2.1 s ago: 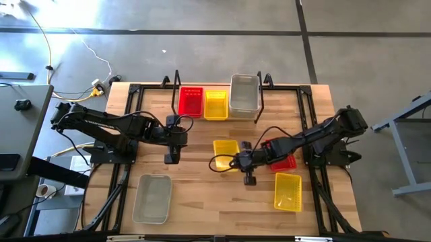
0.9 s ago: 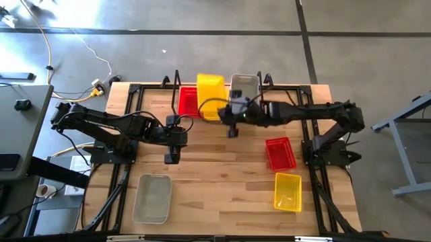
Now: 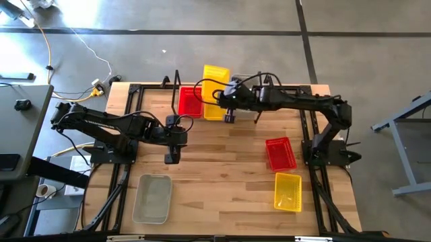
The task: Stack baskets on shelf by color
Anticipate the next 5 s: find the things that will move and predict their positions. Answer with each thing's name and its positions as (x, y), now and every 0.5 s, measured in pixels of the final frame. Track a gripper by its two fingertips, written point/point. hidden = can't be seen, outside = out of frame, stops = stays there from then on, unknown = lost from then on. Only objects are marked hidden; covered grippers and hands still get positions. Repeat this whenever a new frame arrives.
yellow plastic basket: (215, 83) (216, 97) (215, 99) stops
robot's left gripper: (186, 139)/(186, 145) (186, 139)/(186, 145) (186, 139)/(186, 145) (186, 139)/(186, 145) (186, 139)/(186, 145) (185, 142)/(185, 148) (176, 154)/(176, 160) (160, 182)/(158, 188) (144, 199)/(143, 206) (139, 191)/(142, 196) (136, 188)/(141, 191)
robot's right gripper: (219, 100)/(219, 100) (221, 112)/(221, 112) (221, 113)/(221, 113) (221, 112)/(221, 112) (221, 112)/(221, 108) (221, 110)/(222, 106) (219, 116)/(220, 112) (217, 125)/(218, 121) (216, 137)/(217, 133) (216, 151)/(217, 147) (218, 160)/(218, 155)

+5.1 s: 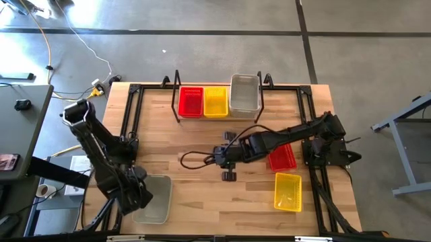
gray plastic basket: (152, 199) (152, 200) (157, 203) (172, 190) (189, 170) (203, 154) (211, 143) (212, 139) (215, 136) (216, 135) (222, 132)
robot's left gripper: (136, 188)/(141, 192) (137, 190)/(141, 194) (145, 192)/(146, 192) (164, 177)/(164, 177) (182, 156)/(182, 156) (194, 142)/(194, 142) (201, 134)/(201, 134) (201, 131)/(201, 131) (204, 129)/(205, 129) stops
robot's right gripper: (218, 161)/(218, 156) (219, 166)/(219, 161) (221, 175)/(221, 170) (219, 190)/(218, 185) (215, 195)/(213, 189) (209, 187)/(207, 183) (212, 177)/(210, 173) (218, 170)/(214, 163) (221, 164)/(218, 158) (220, 160)/(220, 160) (223, 158)/(223, 158)

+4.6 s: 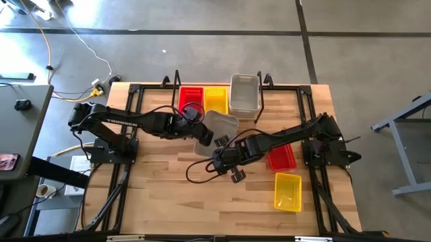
gray plastic basket: (216, 134) (223, 131) (230, 120) (235, 105) (243, 87) (249, 79) (249, 81) (247, 83) (245, 85) stops
robot's left gripper: (204, 128)/(205, 129) (204, 127)/(208, 131) (201, 120)/(205, 124) (201, 116)/(204, 121) stops
robot's right gripper: (221, 160)/(220, 160) (224, 158)/(224, 158) (231, 156)/(231, 156) (239, 138)/(239, 138) (248, 112)/(248, 111) (254, 104)/(254, 103) (254, 103)/(253, 103) (256, 106)/(256, 105) (255, 108)/(255, 108) stops

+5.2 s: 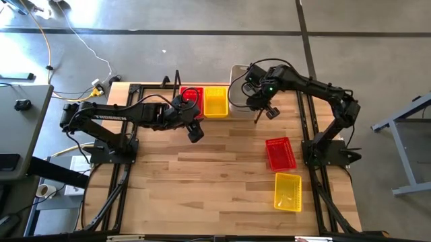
robot's right gripper: (254, 110)/(253, 109) (253, 109)/(252, 109) (253, 109)/(252, 109) (255, 108)/(254, 105) (255, 106)/(254, 105) (256, 102)/(256, 102) (257, 101)/(257, 101) (260, 99)/(260, 99) (260, 96)/(260, 96) (261, 100)/(261, 100) (264, 103)/(264, 103)

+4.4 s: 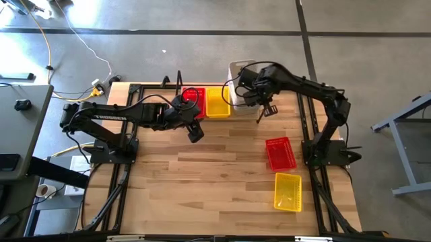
gray plastic basket: (244, 84) (246, 86) (248, 88) stops
robot's left gripper: (200, 114)/(203, 119) (200, 114)/(203, 119) (200, 114)/(203, 119) (200, 114)/(203, 119) (200, 114)/(203, 119) (200, 114)/(203, 119) (200, 114)/(203, 119) (200, 115)/(203, 120) (202, 123)/(204, 129) (197, 136)/(197, 142) (194, 153)/(193, 159)
robot's right gripper: (261, 100)/(261, 100) (264, 103)/(264, 103) (264, 103)/(264, 103) (262, 105)/(262, 104) (261, 105)/(261, 104) (260, 107)/(260, 106) (260, 108)/(260, 103) (260, 118)/(261, 112) (260, 129)/(261, 123) (261, 145)/(262, 139) (266, 166)/(268, 159)

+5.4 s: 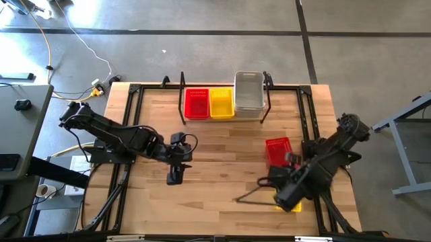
yellow plastic basket: (288, 192) (288, 192) (288, 192) (288, 192) (288, 192) (288, 192) (288, 192) (290, 195) (284, 197) (264, 186) (244, 175)
robot's left gripper: (192, 160)/(191, 166) (191, 162)/(191, 168) (191, 162)/(191, 168) (191, 162)/(191, 168) (191, 162)/(191, 168) (191, 162)/(191, 168) (191, 162)/(191, 168) (191, 162)/(191, 168) (191, 161)/(191, 168) (190, 160)/(190, 166) (183, 151)/(185, 157)
robot's right gripper: (277, 185)/(279, 178) (289, 202)/(291, 195) (289, 214)/(290, 207) (287, 218)/(288, 211) (287, 213)/(289, 207) (284, 209)/(286, 203) (283, 209)/(285, 205) (284, 209)/(284, 209) (282, 215)/(282, 215) (269, 217)/(269, 217) (247, 201)/(247, 201)

